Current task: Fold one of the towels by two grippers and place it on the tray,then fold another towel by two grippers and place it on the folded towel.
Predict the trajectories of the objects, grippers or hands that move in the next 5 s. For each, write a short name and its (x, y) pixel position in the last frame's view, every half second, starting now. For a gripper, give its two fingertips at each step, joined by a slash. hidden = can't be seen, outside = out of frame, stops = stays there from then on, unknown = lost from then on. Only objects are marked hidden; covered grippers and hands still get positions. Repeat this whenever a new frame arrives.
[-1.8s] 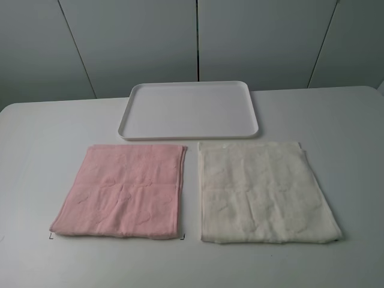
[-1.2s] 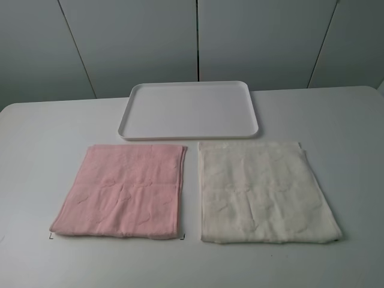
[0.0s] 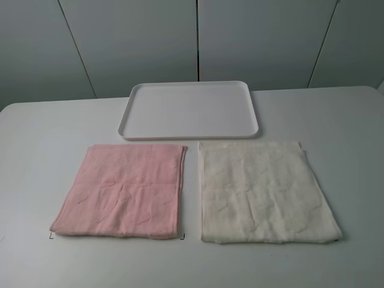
left gripper: outside outside (20, 142)/(1, 114) (22, 185)/(31, 143) (36, 214)/(52, 172) (37, 243)/(53, 200) (43, 250)/(59, 208) (47, 249)/(62, 209) (50, 249)/(65, 210) stops
right gripper: outside outside (280, 109)/(316, 79) (220, 164)/(238, 114) (200, 209)/(208, 148) (192, 219)/(198, 164) (181, 235)/(184, 179) (173, 251)/(177, 195) (163, 260)/(168, 205) (165, 274)/(170, 217) (161, 268)/(167, 217)

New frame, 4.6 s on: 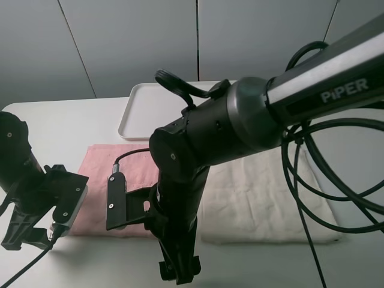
pink towel: (124, 191) (124, 191) (124, 191) (124, 193) (124, 193) (127, 190) (128, 189) (125, 189) (122, 184) (126, 170) (130, 161)
left gripper: (52, 247)/(66, 210) (52, 247)/(66, 210) (52, 247)/(66, 210) (52, 247)/(66, 210) (52, 247)/(66, 210) (62, 234)/(70, 214) (71, 223)/(74, 215) (73, 218)/(74, 214) (69, 211)/(71, 207) (70, 190)/(72, 186) (78, 163)/(80, 159)
right gripper: (166, 276)/(170, 219) (160, 268)/(167, 217) (162, 268)/(168, 220) (161, 243)/(164, 230) (165, 235)/(166, 230) (164, 234)/(165, 230) (163, 234)/(164, 230) (157, 231)/(159, 227) (151, 215)/(153, 212) (152, 185)/(154, 181) (154, 166)/(156, 162)

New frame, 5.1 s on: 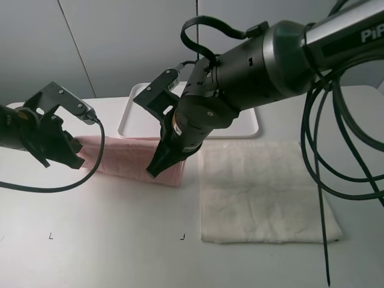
left gripper: (81, 157)/(82, 152) (83, 159)/(85, 151) (82, 158)/(88, 141) (90, 153)/(95, 145) (55, 146)/(87, 149) (54, 158)/(84, 162) (56, 166)/(86, 167) stops
right gripper: (154, 162)/(157, 158) (151, 161)/(153, 155) (152, 163)/(146, 139) (153, 165)/(171, 145) (153, 163)/(195, 144) (149, 173)/(190, 153) (151, 170)/(192, 152) (147, 158)/(187, 146) (148, 164)/(187, 153) (150, 169)/(189, 162) (159, 170)/(180, 166)

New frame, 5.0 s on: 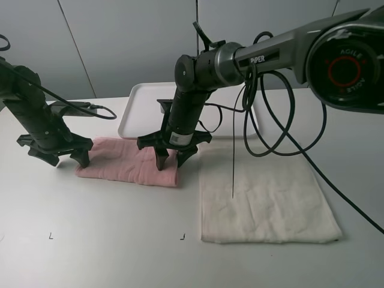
pink towel: (130, 161) (128, 161) (126, 157) (113, 153) (108, 157) (113, 158) (112, 157) (107, 157) (106, 160) stops
left gripper: (56, 166)/(86, 167) (56, 166)/(86, 167) (56, 166)/(86, 167) (56, 166)/(86, 167) (56, 166)/(86, 167) (56, 166)/(86, 167) (56, 166)/(86, 167) (56, 166)/(86, 167) (56, 166)/(85, 167) (54, 153)/(84, 155) (51, 134)/(82, 137)
right gripper: (160, 170)/(179, 167) (163, 170)/(169, 167) (155, 154)/(161, 151) (129, 142)/(135, 138) (120, 154)/(125, 151) (130, 156)/(135, 153) (126, 148)/(132, 145) (109, 149)/(114, 148) (100, 153)/(106, 153) (98, 151)/(104, 153) (92, 148)/(101, 152)

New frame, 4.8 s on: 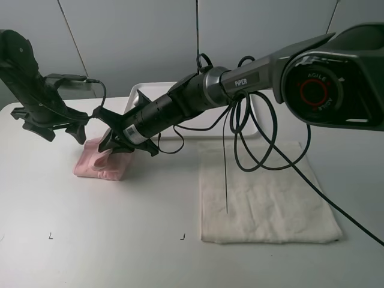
pink towel: (104, 160) (102, 160) (100, 156) (101, 154) (101, 154) (97, 153) (96, 138) (129, 117) (173, 99) (176, 101) (179, 102)
left gripper: (52, 141)/(82, 144) (50, 126)/(81, 130) (49, 127)/(79, 131) (49, 127)/(79, 131) (49, 127)/(79, 131) (49, 127)/(79, 132) (49, 127)/(79, 132) (48, 127)/(79, 133) (49, 128)/(80, 133) (56, 129)/(86, 136) (64, 130)/(93, 139)
right gripper: (98, 151)/(104, 153) (86, 146)/(98, 151) (77, 141)/(107, 154) (102, 139)/(130, 151) (100, 149)/(127, 159) (107, 154)/(119, 158) (110, 139)/(114, 140) (141, 117)/(145, 118) (185, 99)/(190, 99) (200, 101)/(217, 98) (215, 103)/(245, 96)

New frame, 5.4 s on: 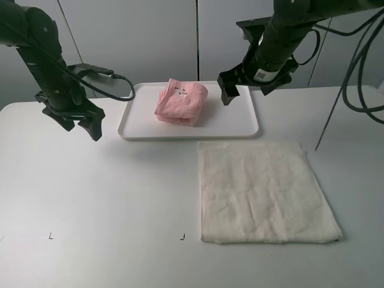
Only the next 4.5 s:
left gripper: (70, 131)/(97, 140) (134, 154)/(142, 135) (177, 187)/(182, 161) (194, 216)/(198, 187) (205, 234)/(207, 202) (212, 250)/(213, 213) (215, 263)/(217, 221) stops
right gripper: (226, 105)/(265, 94) (294, 150)/(318, 146) (324, 197)/(333, 174) (354, 239)/(352, 199) (351, 252)/(346, 208) (351, 269)/(344, 222) (354, 286)/(344, 235) (342, 271)/(333, 225) (341, 274)/(330, 226) (336, 275)/(326, 229)

